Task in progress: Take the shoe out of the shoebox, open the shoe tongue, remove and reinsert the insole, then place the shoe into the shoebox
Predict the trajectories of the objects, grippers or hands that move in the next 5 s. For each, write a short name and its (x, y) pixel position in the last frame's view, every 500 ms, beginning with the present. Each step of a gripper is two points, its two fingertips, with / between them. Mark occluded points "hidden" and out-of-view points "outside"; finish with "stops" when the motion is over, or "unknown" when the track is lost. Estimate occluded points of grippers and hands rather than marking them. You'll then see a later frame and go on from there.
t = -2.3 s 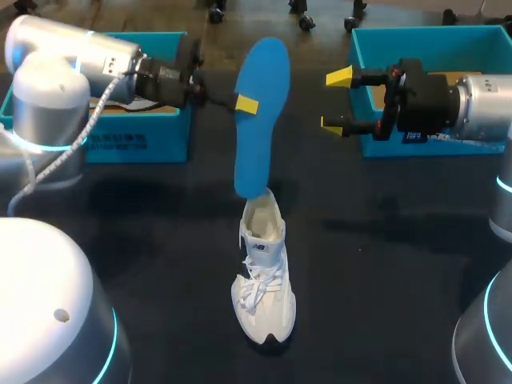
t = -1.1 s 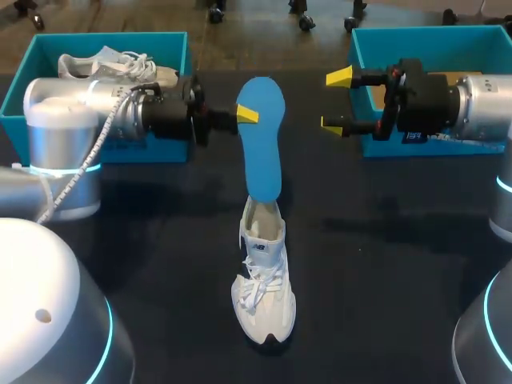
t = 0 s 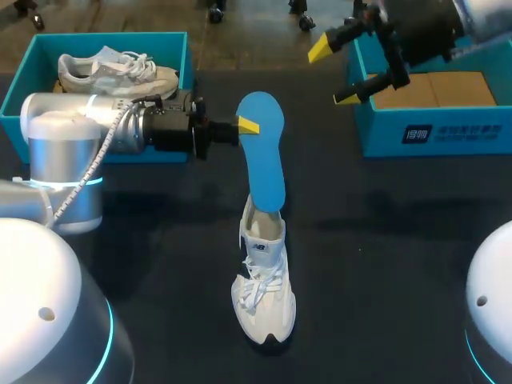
blue and black insole: (262, 149) (262, 149) (262, 149) (262, 149) (262, 149) (262, 149) (262, 149) (262, 146) (256, 133) (247, 112) (243, 98)
robot's left gripper: (258, 132)/(258, 130) (258, 132)/(258, 130) (258, 132)/(258, 130) (258, 132)/(258, 130) (258, 132)/(258, 130) (258, 132)/(258, 130) (258, 132)/(258, 130) (258, 132)/(258, 130) (248, 123)/(248, 121) (241, 110)/(240, 110) (243, 107)/(243, 108)
robot's right gripper: (310, 62)/(333, 98) (279, 56)/(319, 85) (254, 66)/(304, 84) (236, 82)/(290, 92) (234, 77)/(287, 88) (260, 80)/(305, 103) (277, 79)/(307, 113) (291, 86)/(302, 126) (297, 89)/(296, 130) stops

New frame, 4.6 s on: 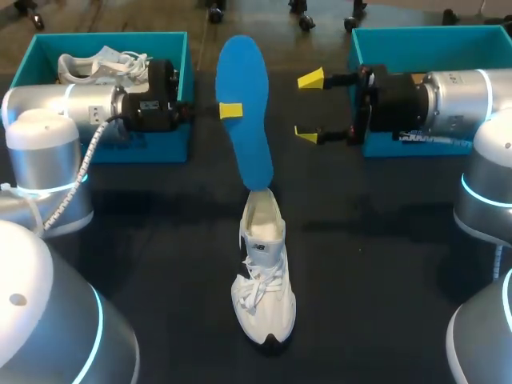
blue and black insole: (245, 108) (241, 94) (230, 78) (221, 78) (219, 90) (229, 102) (233, 102) (237, 99) (243, 100) (249, 100) (253, 100)
robot's left gripper: (242, 109)/(242, 109) (241, 104)/(241, 106) (222, 87)/(222, 89) (222, 87)/(222, 90) (220, 91)/(221, 94) (223, 102)/(223, 105) (230, 95)/(230, 97) (230, 95)/(230, 98) (241, 97)/(241, 99) (248, 94)/(248, 96) (250, 97)/(250, 100)
robot's right gripper: (298, 87)/(295, 129) (298, 87)/(295, 128) (297, 87)/(295, 128) (297, 87)/(295, 128) (297, 86)/(294, 128) (297, 87)/(294, 128) (297, 87)/(294, 128) (297, 86)/(294, 128) (271, 88)/(275, 127) (257, 98)/(263, 126) (254, 102)/(259, 124)

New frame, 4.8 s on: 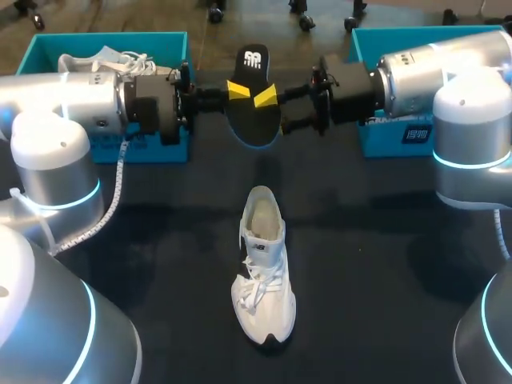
blue and black insole: (253, 100) (254, 100) (255, 100) (257, 100) (260, 101) (266, 105) (269, 107) (272, 108) (273, 116) (274, 123) (278, 132)
robot's left gripper: (249, 95)/(249, 97) (248, 94)/(248, 96) (251, 94)/(251, 97) (251, 94)/(251, 97) (248, 93)/(248, 103) (231, 74)/(224, 118) (225, 80)/(212, 126) (226, 83)/(208, 129) (225, 109)/(208, 154) (222, 127)/(208, 168) (212, 139)/(204, 182)
robot's right gripper: (255, 105)/(259, 124) (256, 106)/(259, 121) (253, 107)/(256, 119) (253, 112)/(254, 115) (256, 112)/(256, 114) (264, 117)/(265, 118) (271, 123)/(271, 124) (272, 125)/(272, 126) (272, 143)/(272, 143) (273, 145)/(273, 145) (276, 153)/(277, 153)

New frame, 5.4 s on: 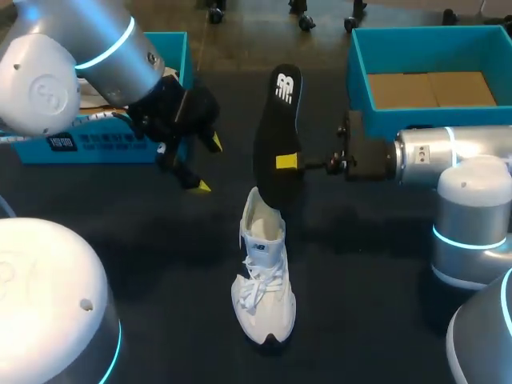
blue and black insole: (279, 140) (277, 142) (272, 150) (270, 150) (269, 152) (267, 153) (265, 153) (264, 153) (262, 152) (262, 156) (263, 161)
robot's left gripper: (216, 153)/(206, 189) (218, 164)/(209, 198) (221, 172)/(213, 206) (224, 182)/(216, 217) (226, 198)/(219, 232) (229, 198)/(223, 232) (234, 206)/(228, 240) stops
robot's right gripper: (276, 164)/(277, 164) (276, 168)/(276, 168) (269, 176)/(270, 176) (267, 175)/(267, 175) (266, 179)/(266, 179) (263, 183)/(263, 183) (260, 183)/(260, 183) (256, 182)/(256, 182) (255, 183)/(255, 183) (257, 185)/(257, 184) (257, 189)/(257, 189)

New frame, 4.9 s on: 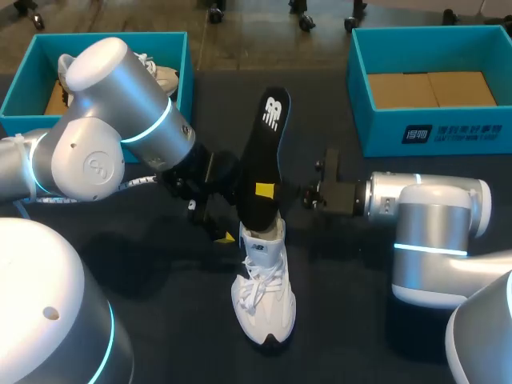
blue and black insole: (262, 161) (264, 163) (264, 170) (261, 181) (258, 190) (257, 192) (259, 188) (260, 188) (261, 190) (261, 199) (261, 212)
robot's right gripper: (256, 189)/(257, 189) (259, 191)/(259, 191) (263, 198)/(263, 197) (257, 213)/(257, 213) (256, 226)/(256, 226) (254, 225)/(254, 224) (252, 224)/(253, 221) (248, 213)/(249, 209) (249, 194)/(250, 193) (249, 205)/(249, 205) (249, 225)/(249, 225)

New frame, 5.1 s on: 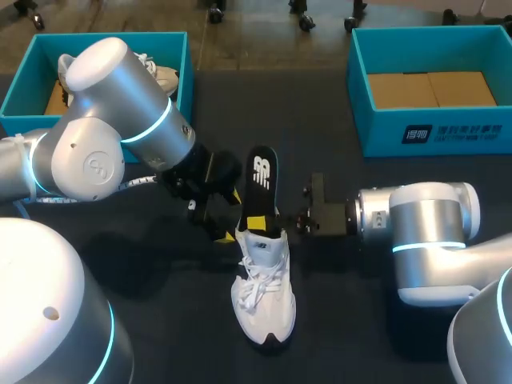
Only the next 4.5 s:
blue and black insole: (261, 214) (262, 214) (262, 214) (262, 220) (262, 227) (262, 233) (262, 234) (261, 250) stops
robot's right gripper: (248, 224)/(248, 224) (244, 215)/(246, 212) (248, 199)/(249, 199) (249, 215)/(249, 215) (246, 223)/(247, 223) (244, 209)/(248, 206) (251, 203)/(252, 202) (248, 222)/(249, 222) (243, 220)/(247, 218) (249, 206)/(251, 206)

